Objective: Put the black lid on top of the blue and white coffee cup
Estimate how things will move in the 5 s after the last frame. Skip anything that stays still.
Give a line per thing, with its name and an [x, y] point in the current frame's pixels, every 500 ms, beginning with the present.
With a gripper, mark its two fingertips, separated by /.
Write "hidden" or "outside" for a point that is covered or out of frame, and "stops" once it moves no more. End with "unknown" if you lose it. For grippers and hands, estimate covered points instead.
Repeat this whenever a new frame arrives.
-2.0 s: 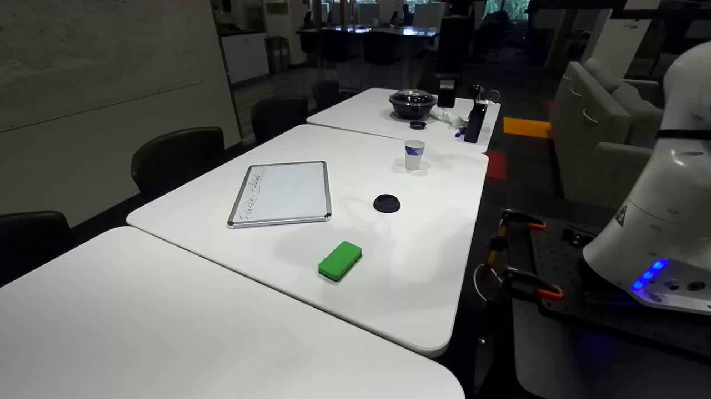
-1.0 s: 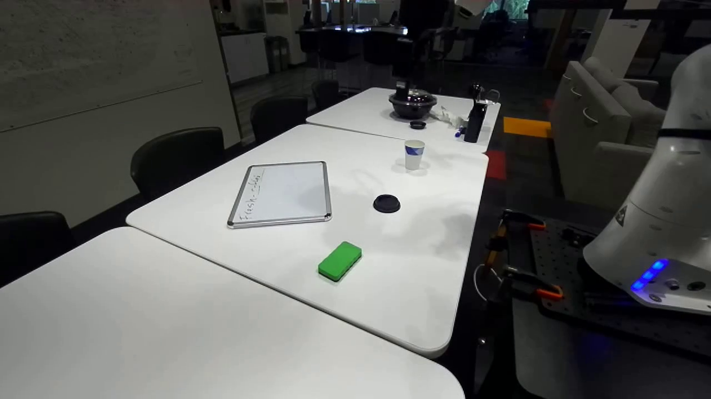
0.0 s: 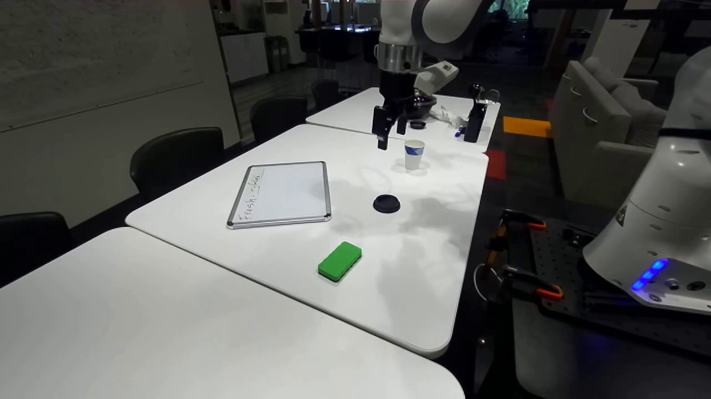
gripper: [399, 134]/[382, 148] [401, 147]/[384, 163] [399, 166]/[382, 181] [397, 180]/[379, 194] [394, 185]/[376, 199] [395, 187]/[377, 200] [397, 192]/[379, 205] [394, 193]/[377, 206] [388, 195]/[376, 205] [388, 195]/[376, 205] [385, 185]/[372, 195]

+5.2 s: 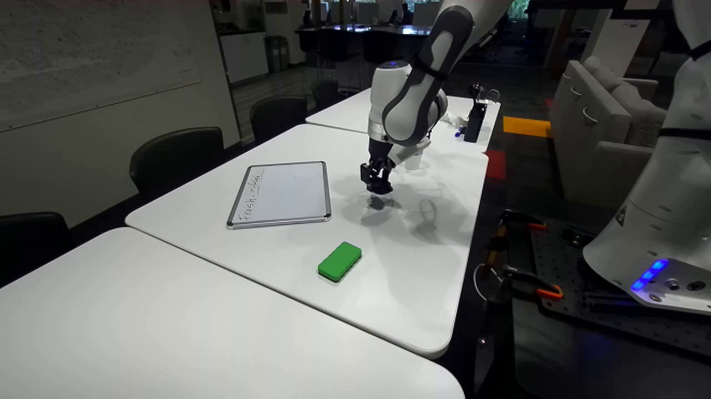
black coffee cup lid: [380, 186] [391, 168] [402, 151] [413, 135] [421, 126] [416, 128] [413, 137] [415, 142] stops
gripper: [384, 181]/[371, 190] [389, 159]/[374, 167] [403, 141]/[388, 147] [421, 131]/[404, 136] [429, 123]/[412, 126] [425, 125]/[408, 128] [422, 135]/[406, 138] [423, 136]/[406, 140] [425, 136]/[404, 140] [422, 133]/[400, 138] [416, 134]/[394, 138]

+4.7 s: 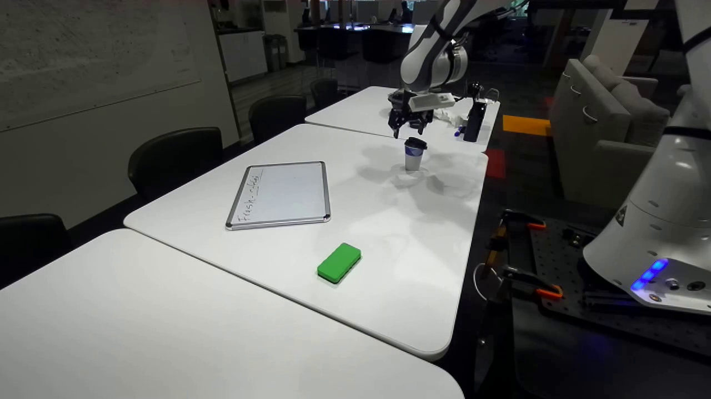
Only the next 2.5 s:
gripper: [419, 132]/[397, 136] [414, 137]/[392, 141] [414, 139]/[392, 143] [424, 125]/[401, 129] [441, 106]/[416, 110] [445, 102]/[421, 107]

